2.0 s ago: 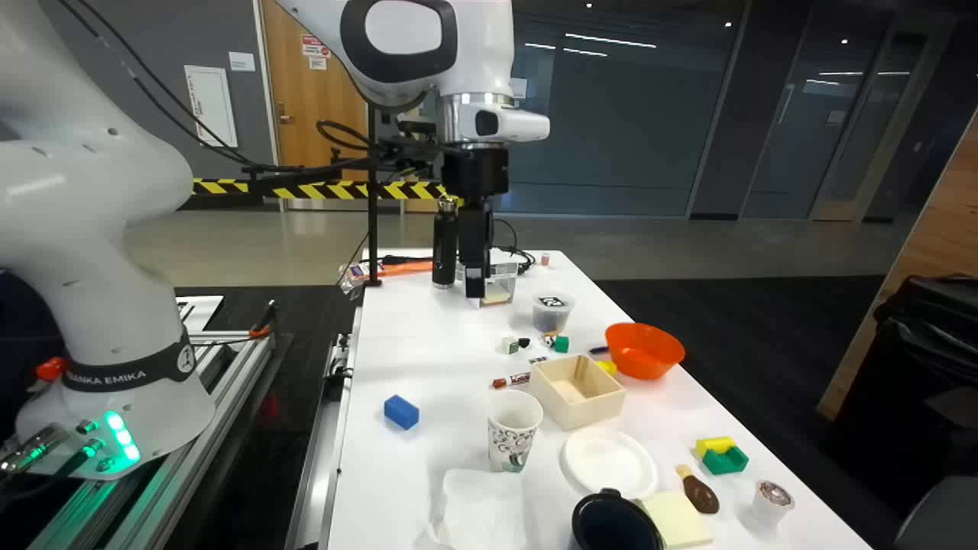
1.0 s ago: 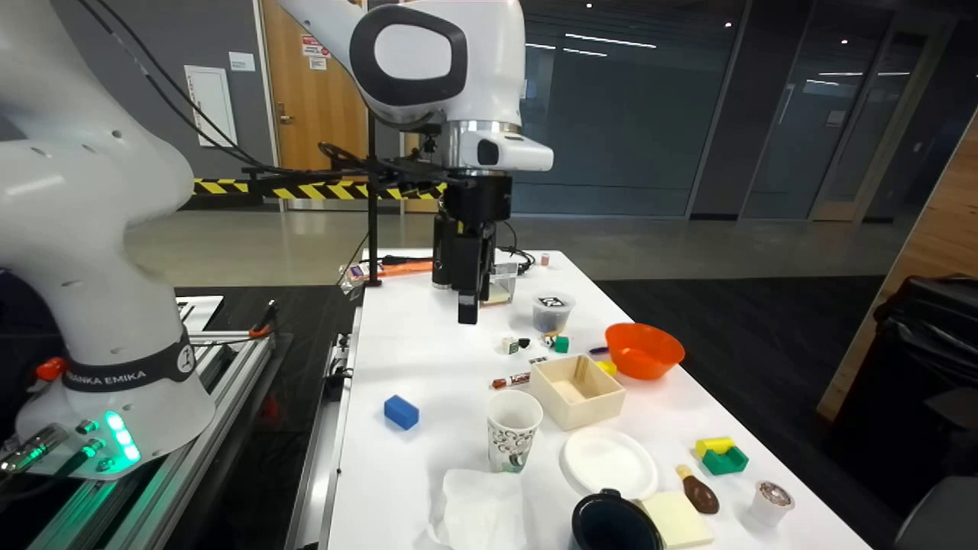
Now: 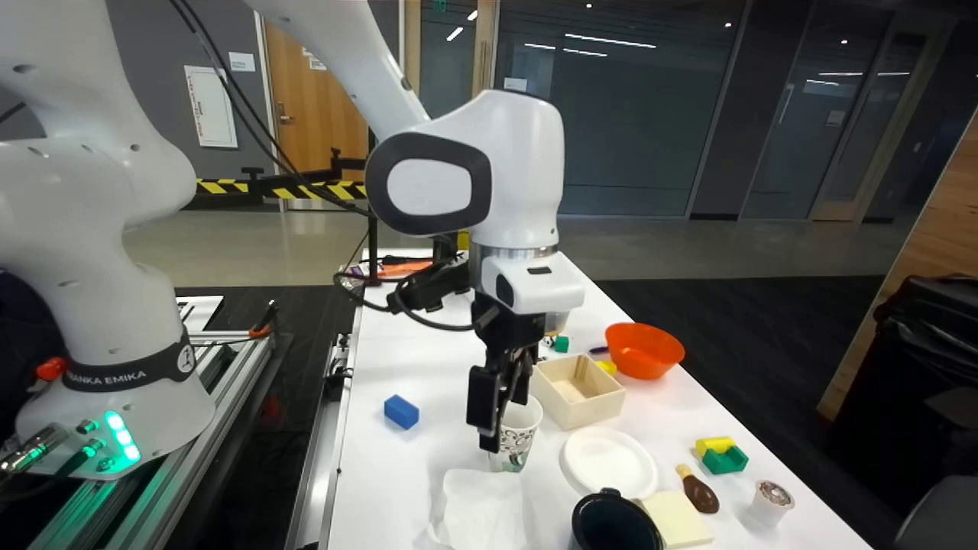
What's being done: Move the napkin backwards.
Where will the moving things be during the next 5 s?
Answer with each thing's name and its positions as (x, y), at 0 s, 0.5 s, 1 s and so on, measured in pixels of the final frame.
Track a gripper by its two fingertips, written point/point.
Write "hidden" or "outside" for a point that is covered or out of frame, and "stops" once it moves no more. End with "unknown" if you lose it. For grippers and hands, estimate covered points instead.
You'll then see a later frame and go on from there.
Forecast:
gripper: (492, 448)/(519, 405) (473, 484)/(510, 441) (461, 491)/(499, 448) (440, 514)/(477, 470) (438, 527)/(469, 479) (443, 529)/(466, 479) (442, 530)/(460, 479) (442, 538)/(458, 485) (439, 543)/(455, 489) (448, 533)/(456, 503) (446, 536)/(447, 530)

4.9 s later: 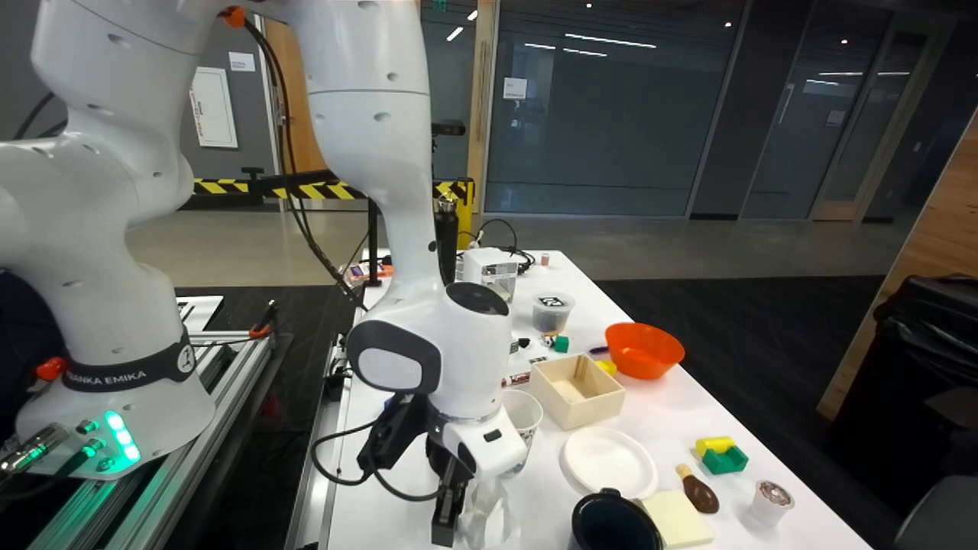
white paper napkin: (475, 518) (442, 525) (404, 529) (373, 518) (373, 524) (361, 535) (368, 535) (376, 533) (384, 531) stops
gripper: (448, 533)/(450, 526) outside/(430, 546) (358, 547)/(359, 541) (338, 526)/(339, 520) (341, 530)/(342, 524) outside/(337, 546) outside outside/(346, 548) outside/(371, 512) (386, 544)/(390, 495) (406, 531)/(413, 481)

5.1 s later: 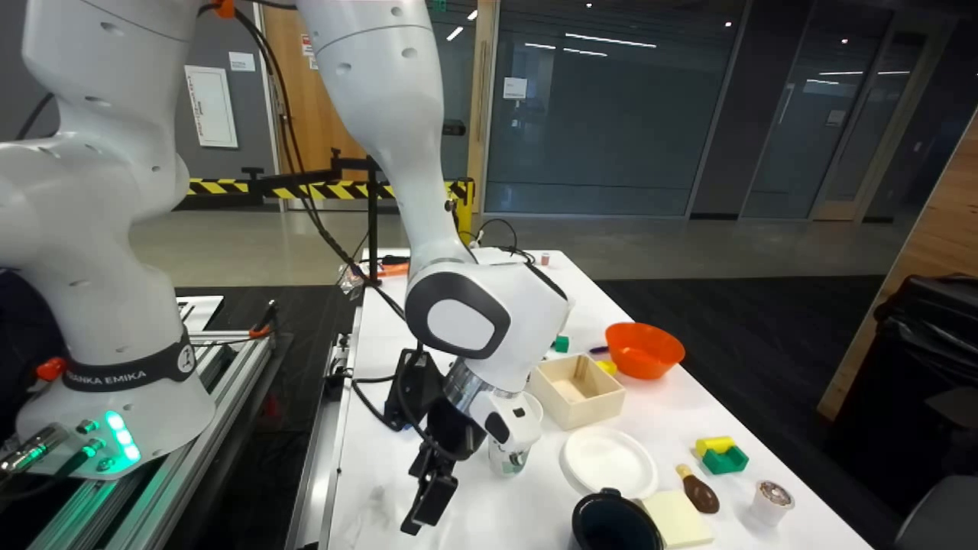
gripper: (409, 531)/(415, 479) (407, 539)/(395, 483) (400, 539)/(373, 482) (408, 530)/(375, 478) (421, 527)/(371, 485) (417, 529)/(361, 494) (427, 517)/(368, 489) (442, 510)/(383, 488) (437, 527)/(377, 502) (440, 525)/(384, 500) (430, 542)/(397, 525)

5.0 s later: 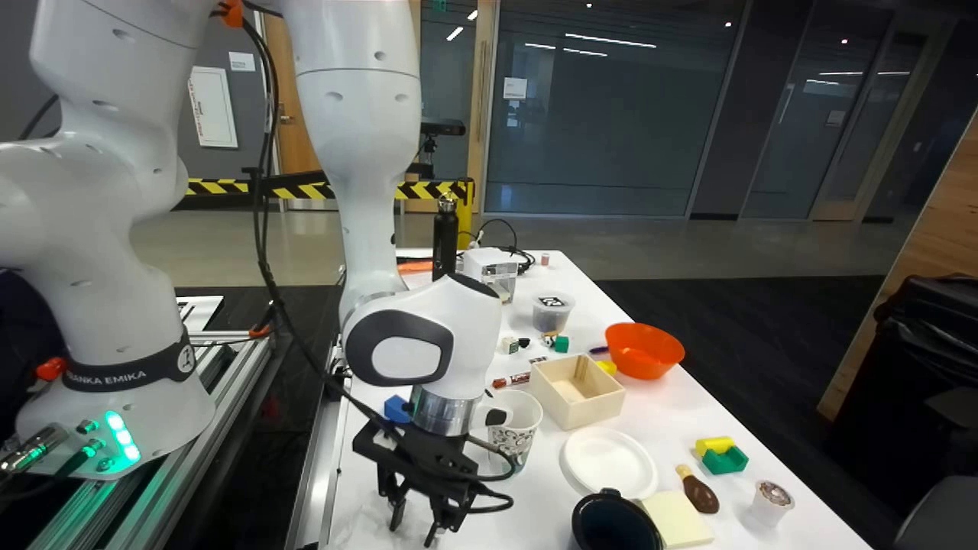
white paper napkin: (387, 530) (388, 536) (380, 532) (399, 507) (442, 494) (470, 501) (469, 516) stops
gripper: (430, 542)/(397, 525) (418, 548)/(415, 546) (405, 542)/(403, 542) (421, 514)/(420, 513) (466, 493)/(465, 493) (503, 495)/(496, 492) (512, 509)/(475, 489) (505, 506)/(452, 478) (503, 513)/(451, 486) (499, 524)/(447, 496) (501, 524)/(448, 497)

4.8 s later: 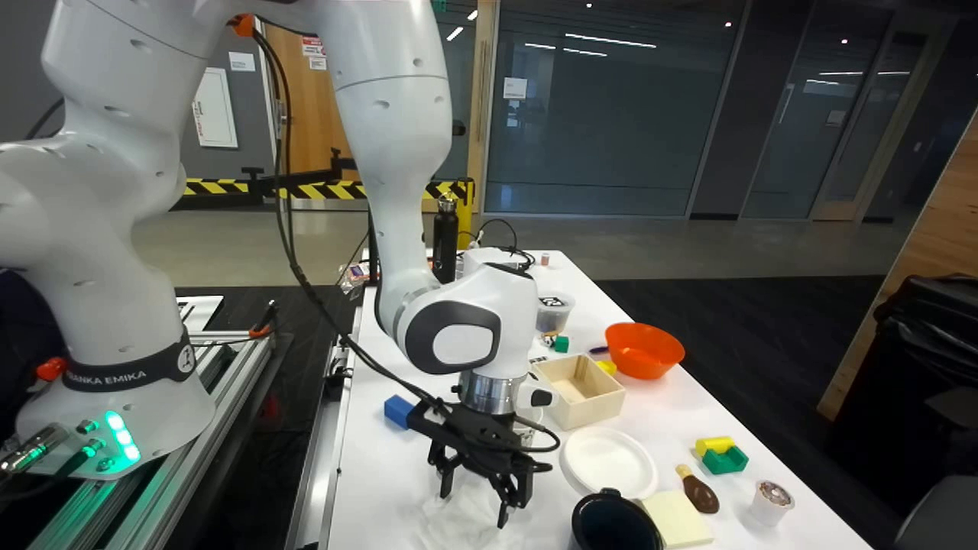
white paper napkin: (466, 518) (465, 520) (468, 523) (467, 521) (464, 509) (485, 496) (511, 503) (533, 519) (530, 517) (526, 516) (521, 519)
gripper: (501, 522)/(448, 496) (500, 532)/(447, 504) (490, 537)/(461, 524) (481, 528)/(474, 525) (462, 514)/(455, 511) (480, 499)/(474, 496) (527, 503)/(521, 500) (531, 527)/(525, 523) (538, 534)/(509, 516) (544, 509)/(490, 476) (505, 482)/(453, 443)

